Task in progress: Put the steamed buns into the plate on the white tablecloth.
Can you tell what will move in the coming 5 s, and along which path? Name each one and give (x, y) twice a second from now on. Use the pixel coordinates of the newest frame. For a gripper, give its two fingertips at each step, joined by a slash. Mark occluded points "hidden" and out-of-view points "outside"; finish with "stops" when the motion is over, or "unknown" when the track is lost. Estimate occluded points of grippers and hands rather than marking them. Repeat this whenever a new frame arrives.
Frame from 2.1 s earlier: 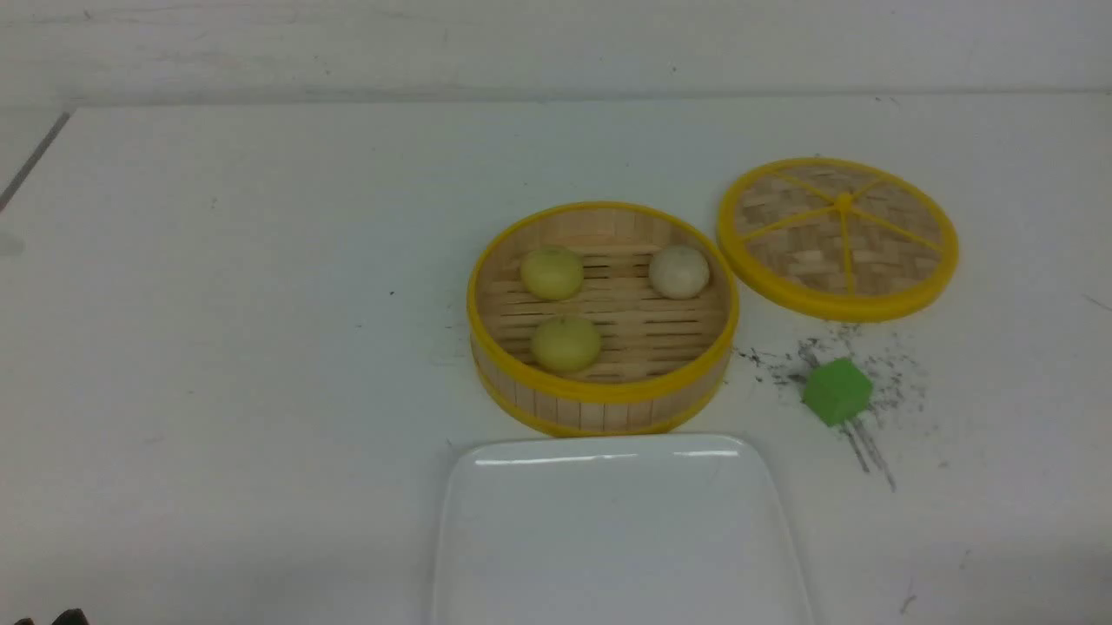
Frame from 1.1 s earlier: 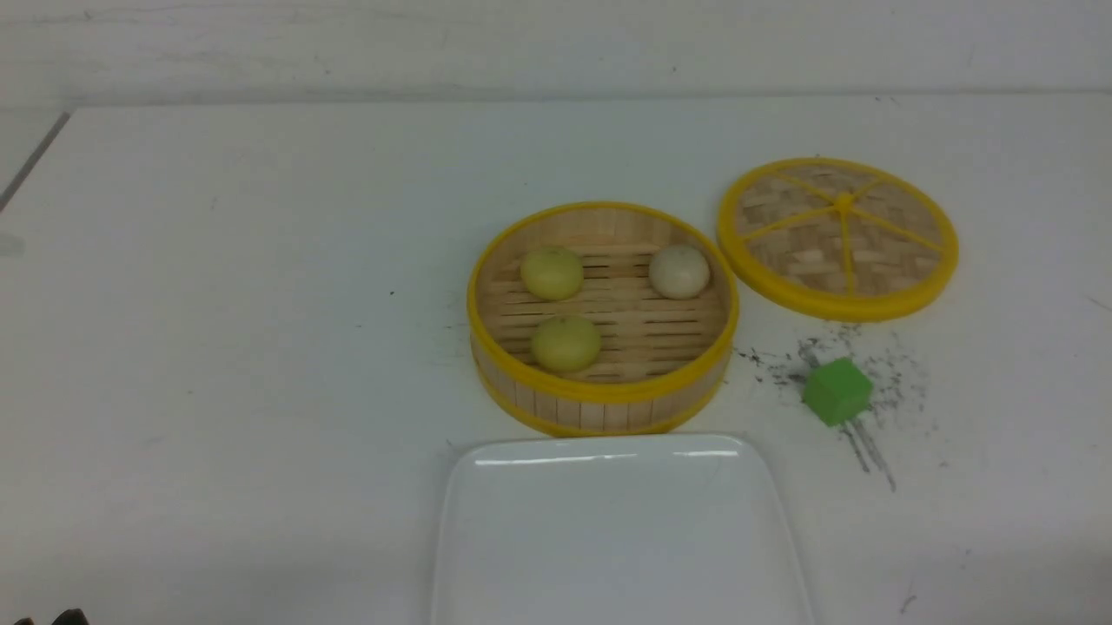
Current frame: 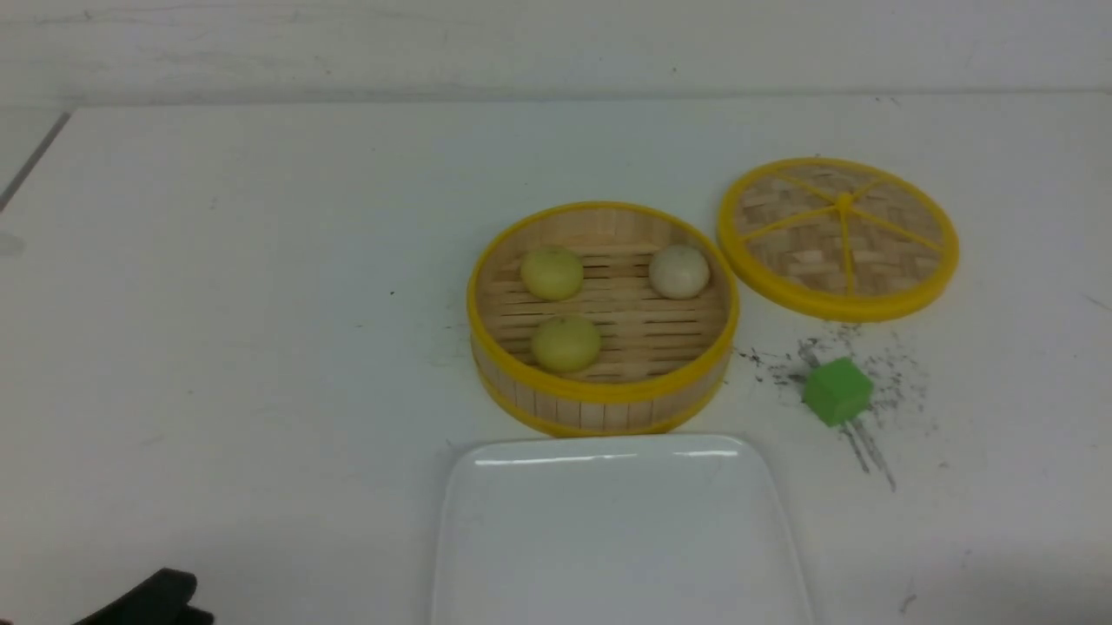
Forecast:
white steamed bun: (679, 273) (679, 273) (679, 273) (679, 273) (680, 273) (681, 273) (726, 266) (705, 511) (697, 589) (697, 601) (697, 601)
robot's left gripper: (190, 620)/(175, 586) (33, 479)/(28, 468) (231, 578)/(232, 578) (228, 532)/(234, 529) (199, 553)/(212, 549) (195, 556)/(211, 550) (192, 562)/(211, 556) (192, 557)/(217, 549) (220, 416)/(281, 388) (475, 325)/(534, 317) (558, 312)/(609, 319)
robot's right gripper: outside outside (1103, 505)/(1106, 505) (767, 300)/(793, 297) (660, 283)/(697, 267) (672, 287)/(689, 279) (745, 209)/(748, 208) (701, 558)/(708, 552) (724, 550)/(773, 508) (1045, 501)/(1046, 501) (1045, 501)/(1046, 501)

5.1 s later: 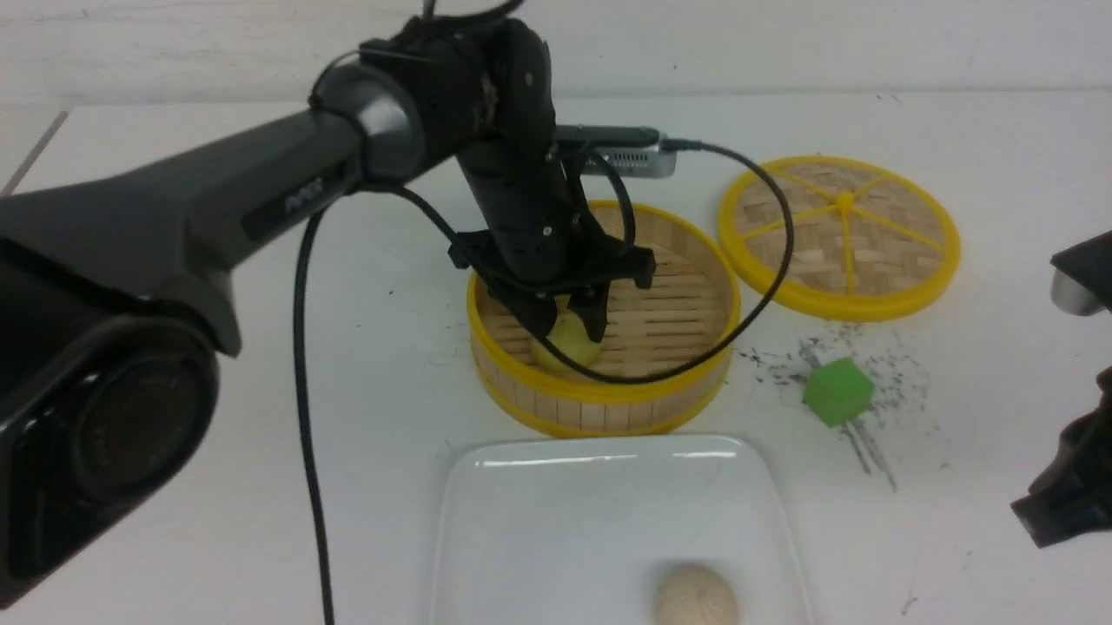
yellow steamed bun: (566, 344) (568, 307) (554, 422) (613, 585) (601, 571) stops
yellow steamed bun: hidden hidden hidden hidden (553, 273) (550, 280) (545, 293) (540, 306) (566, 395) (593, 484) (572, 501)
robot's left gripper: (556, 325)/(602, 331) (567, 302)/(569, 303) (548, 376)/(553, 377) (565, 500)/(603, 515) (513, 248)/(580, 259) (523, 269)/(574, 276) (561, 229)/(563, 229) (532, 290)/(535, 291) (585, 470)/(605, 476) (593, 453)/(638, 467) (536, 337)/(564, 347)
robot's right gripper: (1044, 501)/(1045, 500) (1045, 501)/(1045, 500) (1044, 501)/(1047, 500) (1044, 501)/(1047, 499) (1044, 500)/(1048, 498) (1033, 487)/(1037, 485) (1026, 485)/(1032, 483) (1033, 518)/(1041, 514) outside outside outside

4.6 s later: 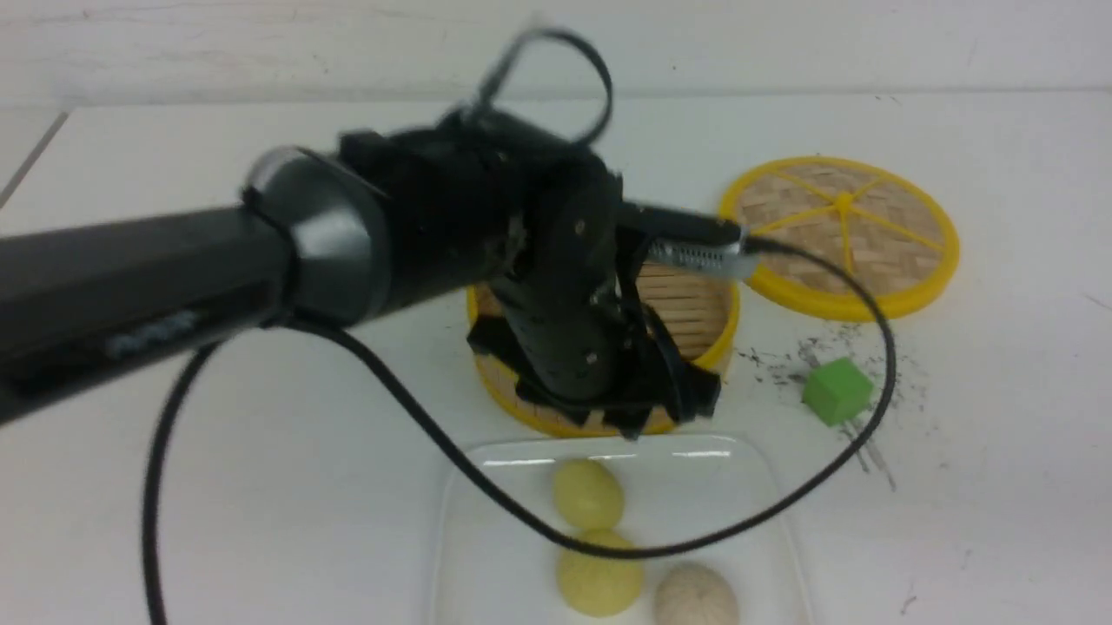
robot's left gripper: (593, 419)/(640, 434) (517, 325)/(529, 330) (472, 284)/(472, 284) (465, 278)/(466, 279) (462, 277)/(465, 278) (336, 197)/(340, 198) outside/(1, 455) (271, 565)/(275, 567) (265, 596)/(271, 599) (86, 564)/(96, 565) outside

